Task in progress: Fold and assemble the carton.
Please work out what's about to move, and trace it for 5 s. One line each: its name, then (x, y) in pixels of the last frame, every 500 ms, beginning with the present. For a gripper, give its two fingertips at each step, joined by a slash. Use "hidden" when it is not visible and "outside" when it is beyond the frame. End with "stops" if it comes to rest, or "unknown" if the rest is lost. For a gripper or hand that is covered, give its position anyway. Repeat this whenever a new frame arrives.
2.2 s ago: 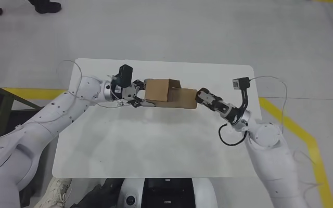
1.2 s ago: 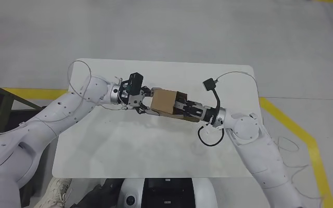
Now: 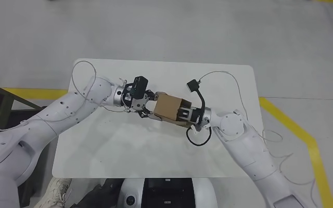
brown cardboard carton: (172, 110) (173, 109) (170, 105) (168, 99) (169, 103) (168, 102) (166, 102) (165, 103) (165, 102) (165, 98) (163, 91)
robot's left gripper: (168, 97)/(161, 121) (167, 95)/(161, 120) (162, 90)/(158, 113) (157, 86)/(155, 109) (159, 89)/(156, 112) (159, 88)/(156, 111) (157, 82)/(152, 116) (158, 84)/(153, 118) (160, 89)/(155, 115) (157, 85)/(154, 108) (153, 79)/(152, 102)
robot's right gripper: (158, 107)/(158, 107) (156, 107)/(156, 107) (163, 104)/(163, 104) (178, 99)/(176, 100) (170, 98)/(169, 100) (166, 99)/(166, 99) (166, 100)/(166, 101) (164, 101)/(164, 101) (164, 98)/(164, 100) (178, 94)/(172, 99) (185, 101)/(175, 103)

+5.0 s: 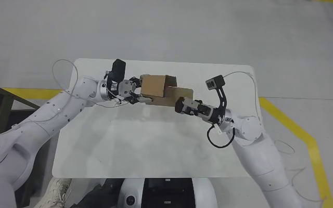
brown cardboard carton: (163, 91) (165, 98) (166, 100) (167, 102) (167, 101) (168, 103) (165, 106) (164, 105) (164, 101) (163, 94) (160, 87)
robot's left gripper: (153, 79)/(152, 102) (157, 85)/(155, 108) (157, 84)/(155, 108) (158, 87)/(156, 111) (158, 86)/(155, 109) (160, 88)/(157, 111) (159, 89)/(154, 119) (158, 88)/(154, 116) (159, 90)/(156, 112) (154, 82)/(152, 104) (148, 73)/(147, 98)
robot's right gripper: (185, 101)/(175, 103) (177, 99)/(167, 102) (190, 95)/(176, 96) (195, 82)/(182, 86) (185, 92)/(173, 95) (179, 93)/(166, 96) (178, 93)/(165, 96) (177, 93)/(164, 97) (181, 91)/(166, 95) (218, 78)/(200, 84) (211, 81)/(199, 91)

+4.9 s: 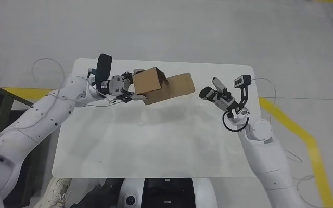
brown cardboard carton: (160, 86) (160, 90) (160, 94) (160, 97) stops
robot's left gripper: (149, 74)/(148, 98) (155, 82)/(152, 107) (158, 83)/(154, 108) (157, 85)/(154, 109) stops
robot's right gripper: (215, 79)/(201, 89) (197, 87)/(186, 95) (186, 93)/(179, 99) (179, 95)/(175, 101) (172, 98)/(173, 101) (171, 98)/(173, 100) (170, 96)/(173, 98) (169, 96)/(172, 97) (173, 94)/(174, 96) (173, 94)/(173, 94) (170, 95)/(171, 95)

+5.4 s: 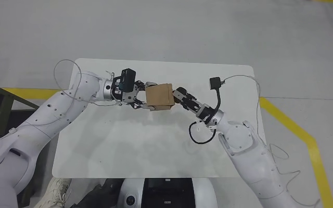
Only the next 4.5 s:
brown cardboard carton: (160, 97) (159, 97) (158, 97) (157, 96) (156, 96) (153, 100) (150, 106) (147, 111) stops
robot's left gripper: (158, 86)/(155, 109) (159, 87)/(155, 109) (158, 86)/(155, 109) (158, 86)/(155, 109) (156, 85)/(154, 106) (159, 94)/(155, 118) (151, 84)/(150, 112) (143, 73)/(143, 105) (116, 60)/(121, 94) (100, 51)/(110, 86)
robot's right gripper: (173, 92)/(174, 92) (167, 95)/(168, 95) (171, 93)/(172, 93) (167, 97)/(168, 97) (175, 93)/(175, 93) (181, 93)/(182, 93) (182, 94)/(182, 94) (183, 97)/(184, 96) (217, 88)/(219, 84) (238, 83)/(240, 79)

